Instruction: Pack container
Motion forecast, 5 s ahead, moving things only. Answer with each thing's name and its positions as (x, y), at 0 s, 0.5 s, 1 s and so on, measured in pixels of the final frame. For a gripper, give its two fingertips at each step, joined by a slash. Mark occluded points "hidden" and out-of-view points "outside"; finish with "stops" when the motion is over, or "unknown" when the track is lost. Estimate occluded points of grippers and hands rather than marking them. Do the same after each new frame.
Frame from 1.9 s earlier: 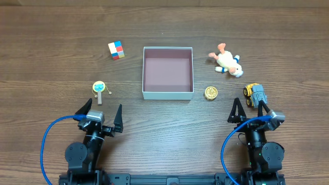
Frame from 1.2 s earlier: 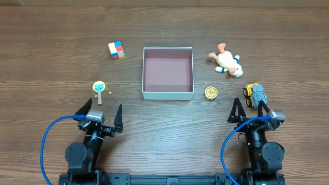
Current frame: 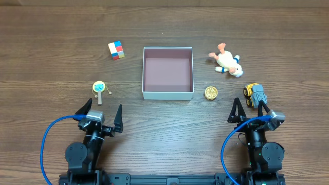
robot's right gripper: (237, 99)/(259, 102) (232, 100)/(253, 97) (234, 100)/(262, 93) (251, 78)/(285, 78) (240, 82)/(270, 78) (253, 83)/(282, 81) (247, 86)/(273, 84) (249, 94)/(273, 93) (245, 99)/(269, 98) (244, 100)/(267, 98) (247, 100)/(266, 98)

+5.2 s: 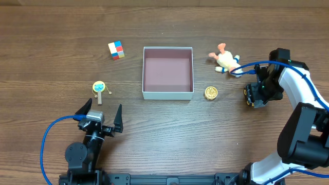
yellow and grey toy truck: (255, 95) (255, 95) (252, 91) (230, 73) (197, 57) (181, 61) (180, 70) (180, 71) (176, 71) (158, 73) (158, 73)
robot's right gripper: (248, 100)/(264, 98) (251, 99)/(262, 98) (251, 95)/(262, 94) (223, 75)/(234, 70) (192, 63)/(204, 60) (176, 68)/(188, 66) (174, 75)/(186, 73) (175, 75)/(186, 73) (173, 75)/(188, 73) (167, 69)/(192, 66) (222, 31)/(251, 32)

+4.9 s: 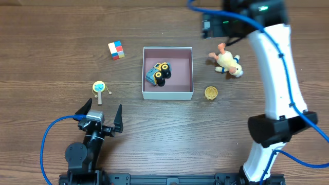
plush duck: (227, 62) (227, 62) (227, 62) (227, 62) (228, 61) (216, 56) (179, 54) (180, 63) (180, 66) stops
robot's right gripper: (208, 30)/(238, 29) (223, 51)/(248, 47) (219, 63)/(240, 58) (219, 64)/(237, 59) (225, 64)/(232, 63) (221, 38)/(226, 38) (174, 50)/(183, 48) (169, 56)/(194, 53) (225, 25)/(252, 32) (222, 77)/(250, 80) (211, 80)/(235, 84)

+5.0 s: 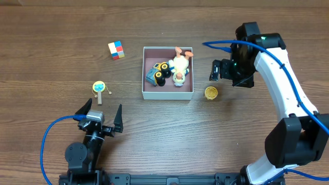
round yellow wheel toy: (211, 93) (211, 93) (211, 93) (211, 93) (211, 93) (211, 93) (211, 93) (211, 93) (213, 90) (211, 73) (185, 73)
robot's right gripper: (211, 80)/(235, 84) (213, 84)/(238, 90) (206, 88)/(230, 93) (207, 89)/(231, 95) (204, 92)/(227, 97) (203, 91)/(225, 95) (203, 92)/(224, 96) (206, 92)/(221, 95) (209, 95)/(220, 97) (210, 63)/(223, 66) (179, 72)/(193, 71)

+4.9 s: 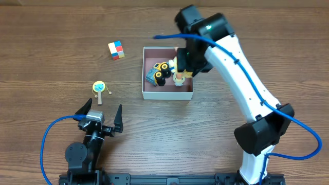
round yellow wheel toy: (187, 71) (180, 78) (185, 85) stops
robot's left gripper: (92, 100)/(120, 105) (92, 100)/(120, 105) (92, 100)/(120, 105) (92, 100)/(120, 105) (92, 100)/(120, 105) (92, 100)/(120, 105) (101, 101)/(127, 110) (92, 85)/(120, 92) (80, 47)/(109, 47) (88, 37)/(113, 33) (106, 49)/(129, 38)
robot's right gripper: (182, 70)/(196, 69) (175, 78)/(190, 77) (175, 77)/(194, 76) (221, 48)/(247, 57) (258, 53)/(282, 66) (275, 55)/(296, 72) stops

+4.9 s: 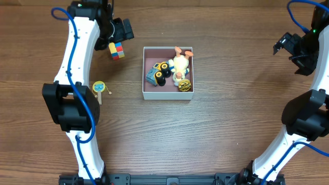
multicoloured puzzle cube: (116, 50) (116, 50) (116, 50) (116, 50) (116, 50) (114, 49) (111, 48) (114, 34) (157, 47) (154, 56) (152, 60)
robot's left gripper: (108, 44)/(131, 36) (97, 56)/(118, 44) (100, 56)/(121, 46) (102, 53)/(124, 44) (105, 60)/(126, 53) (108, 57)/(121, 53) (108, 55)/(118, 53) (112, 40)/(123, 38) (152, 50)/(164, 52) (152, 51)/(165, 53) (143, 52)/(167, 57)

